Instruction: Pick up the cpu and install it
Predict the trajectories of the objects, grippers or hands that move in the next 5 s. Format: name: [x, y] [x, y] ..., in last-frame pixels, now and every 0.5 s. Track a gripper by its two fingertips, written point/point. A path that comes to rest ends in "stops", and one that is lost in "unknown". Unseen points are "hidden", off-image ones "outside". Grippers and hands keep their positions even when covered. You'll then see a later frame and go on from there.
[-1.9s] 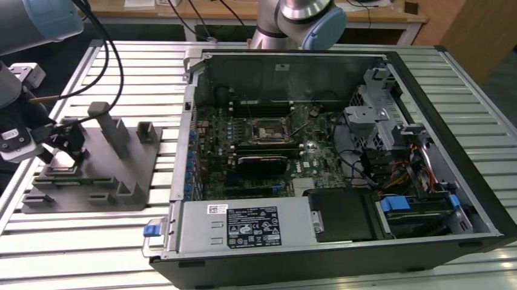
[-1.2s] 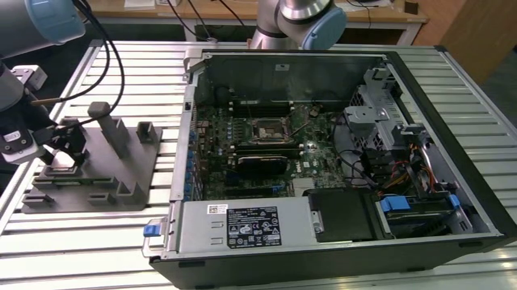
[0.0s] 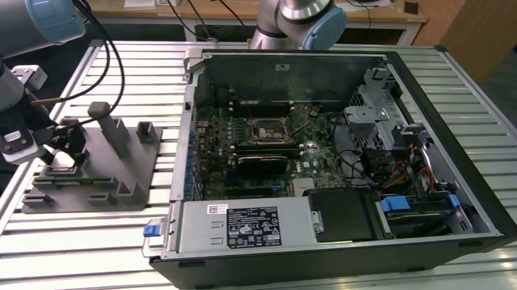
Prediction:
silver square CPU: [63, 161] [63, 161] [63, 161] [62, 159] [59, 156] [56, 153] [54, 150] [51, 147] [47, 144] [44, 141] [39, 137]
gripper: [81, 159]/[54, 160] [79, 160]/[57, 161] [79, 160]/[57, 161] [78, 159]/[56, 159] [75, 155]/[53, 156] [73, 152]/[50, 153] [70, 149]/[47, 150] [68, 146]/[44, 147] [66, 144]/[42, 145] [63, 140]/[39, 141] [60, 137]/[35, 138]

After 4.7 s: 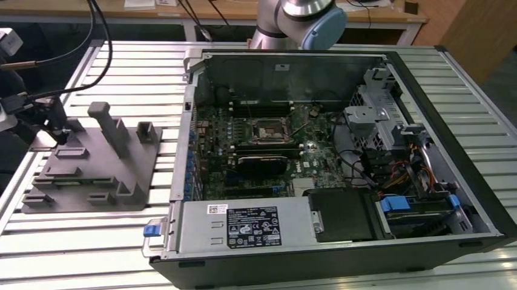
silver square CPU: [42, 139] [38, 135] [33, 130] [28, 126] [24, 121] [20, 117] [17, 113] [13, 109] [10, 104] [6, 99] [3, 95]
gripper: [62, 139]/[37, 140] [58, 134]/[33, 135] [53, 128]/[27, 129] [50, 124]/[23, 125] [46, 120]/[20, 121] [43, 116]/[16, 117] [40, 112]/[12, 113] [37, 108]/[9, 109] [33, 104]/[5, 105] [30, 99]/[1, 100] [26, 94]/outside

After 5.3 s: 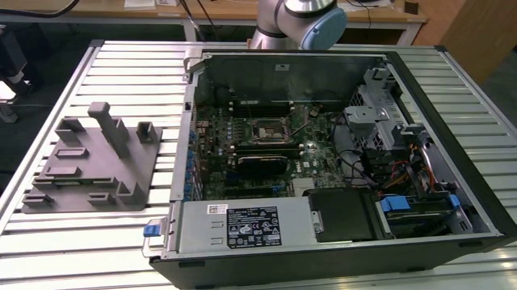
silver square CPU: [1, 92] hidden hidden hidden hidden hidden hidden [1, 72] [3, 72] [11, 72] [18, 72]
gripper: [24, 91]/outside [19, 86]/outside [15, 81]/outside [10, 75]/outside [9, 73]/outside [9, 73]/outside [15, 73]/outside [22, 73]/outside [30, 73]/outside [38, 73]/[6, 74] [45, 72]/[14, 74]

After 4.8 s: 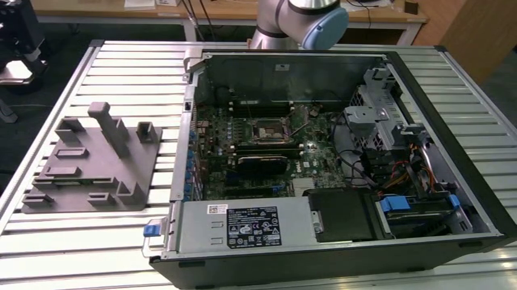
silver square CPU: [15, 72] [23, 71] [31, 71] [39, 71] [46, 71] [54, 70] [61, 70] [69, 70] [77, 70] [85, 69] [91, 69]
gripper: [42, 73]/[11, 74] [50, 72]/[18, 74] [57, 72]/[26, 73] [63, 72]/[32, 73] [70, 72]/[39, 73] [77, 72]/[46, 73] [84, 71]/[53, 73] [91, 71]/[60, 73] [98, 71]/[68, 72] [105, 71]/[75, 72] [112, 71]/[81, 72]

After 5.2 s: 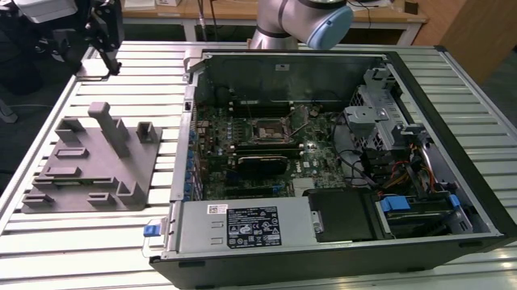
silver square CPU: [94, 69] [100, 68] [107, 68] [114, 68] [122, 68] [129, 68] [136, 68] [143, 68] [150, 68] [158, 68] [165, 67]
gripper: [114, 71]/[83, 72] [121, 70]/[90, 71] [128, 70]/[97, 71] [135, 70]/[105, 71] [142, 70]/[112, 71] [149, 70]/[119, 71] [156, 69]/[126, 71] [163, 69]/[133, 71] [170, 69]/[140, 70] [177, 69]/[147, 70] [183, 69]/[154, 70]

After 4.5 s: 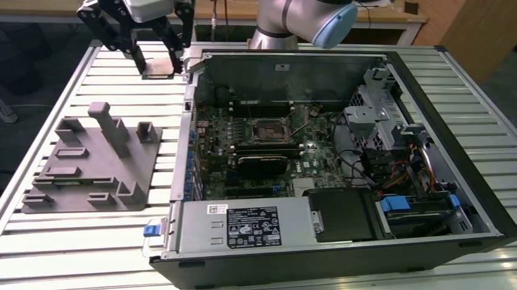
silver square CPU: [158, 68] [165, 67] [173, 67] [180, 67] [188, 67] [197, 68] [210, 69] [220, 73] [229, 77] [235, 81] [240, 85]
gripper: [177, 69]/[147, 70] [183, 69]/[154, 70] [190, 69]/[161, 70] [197, 69]/[168, 70] [205, 69]/[176, 70] [214, 69]/[185, 70] [227, 72]/[198, 73] [237, 76]/[209, 77] [245, 80]/[217, 81] [250, 84]/[223, 85] [254, 88]/[227, 89]

